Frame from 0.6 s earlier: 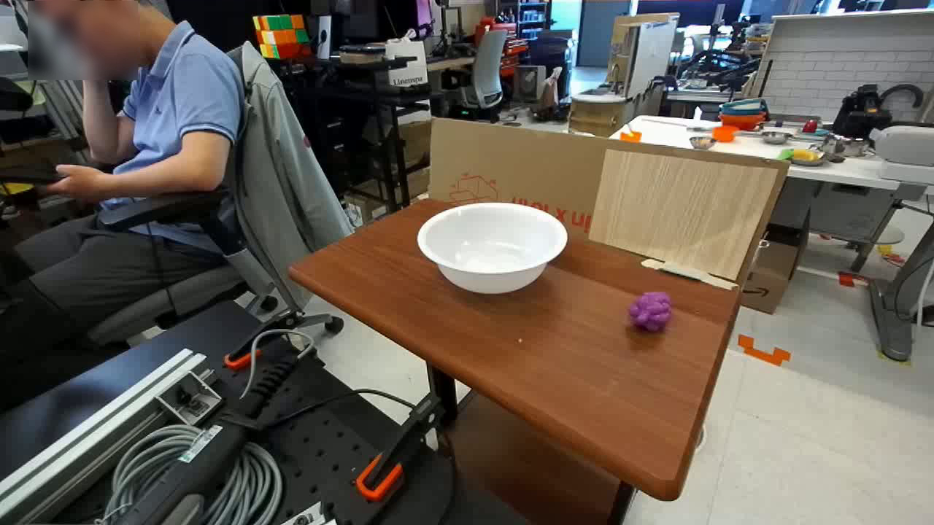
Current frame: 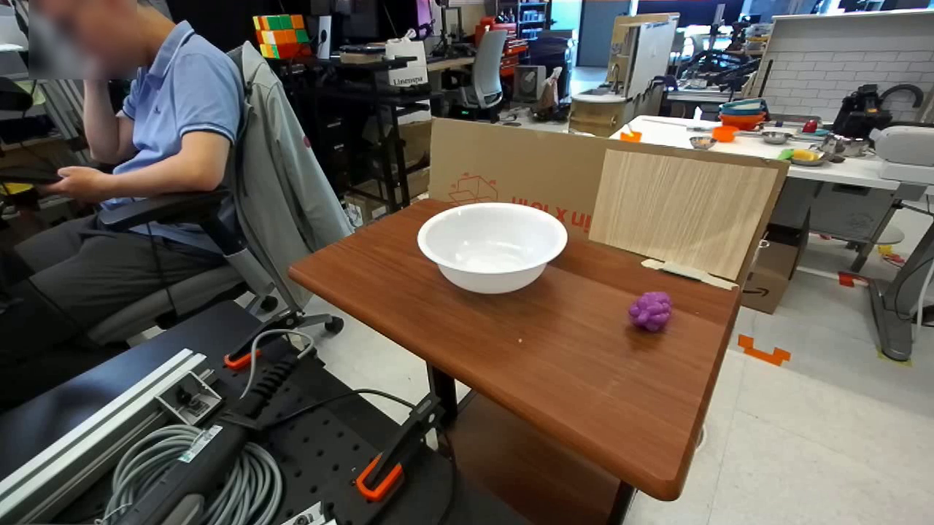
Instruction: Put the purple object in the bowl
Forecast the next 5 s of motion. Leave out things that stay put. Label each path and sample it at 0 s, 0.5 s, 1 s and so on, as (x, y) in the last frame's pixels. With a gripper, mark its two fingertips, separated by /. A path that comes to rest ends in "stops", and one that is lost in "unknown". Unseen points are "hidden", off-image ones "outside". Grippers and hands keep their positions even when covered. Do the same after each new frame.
purple toy grapes: (651, 311) (651, 311) (651, 311) (651, 311) (651, 311) (651, 311) (652, 311) (624, 247) (576, 141) (541, 190) (506, 239)
gripper: outside (524, 20)/(440, 11) (674, 140)/(595, 116) (723, 196)/(650, 170) (704, 256)/(641, 228) (699, 302)/(638, 273) (679, 331)/(637, 308) (670, 273)/(649, 263) (603, 143)/(582, 137) (515, 183)/(497, 177) (502, 235)/(481, 227)

